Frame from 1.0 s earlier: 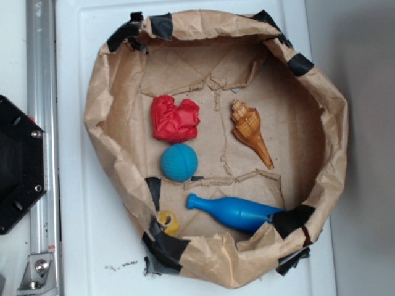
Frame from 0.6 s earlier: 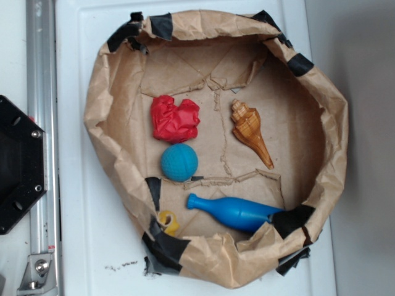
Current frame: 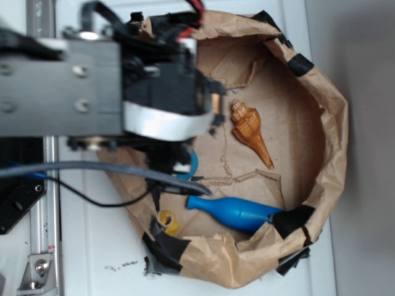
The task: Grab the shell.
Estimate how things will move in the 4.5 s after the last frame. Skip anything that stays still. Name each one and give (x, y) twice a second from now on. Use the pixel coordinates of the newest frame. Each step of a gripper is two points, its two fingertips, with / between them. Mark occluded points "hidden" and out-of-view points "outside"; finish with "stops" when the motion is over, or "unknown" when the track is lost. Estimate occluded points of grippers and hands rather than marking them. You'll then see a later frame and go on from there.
brown spiral shell: (251, 130) (251, 130) (252, 128) (269, 131) (256, 120) (256, 120) (256, 120) hidden (251, 123) (253, 118)
crumpled red paper: hidden hidden (180, 118) (195, 113) (193, 113) hidden (193, 113) (193, 113) (191, 112) (189, 107)
teal dimpled ball: (179, 162) (181, 161) (191, 157) (203, 150) (204, 149) hidden (205, 148) (205, 148) (199, 149) (199, 143)
black robot gripper: (176, 151)/(182, 83) (205, 151)/(229, 92) (225, 134)/(243, 86) (236, 134)/(251, 87) (233, 135)/(244, 81) (225, 144)/(233, 80) (230, 138)/(238, 76) (245, 146)/(249, 87) (230, 143)/(238, 89) (231, 131)/(236, 100)

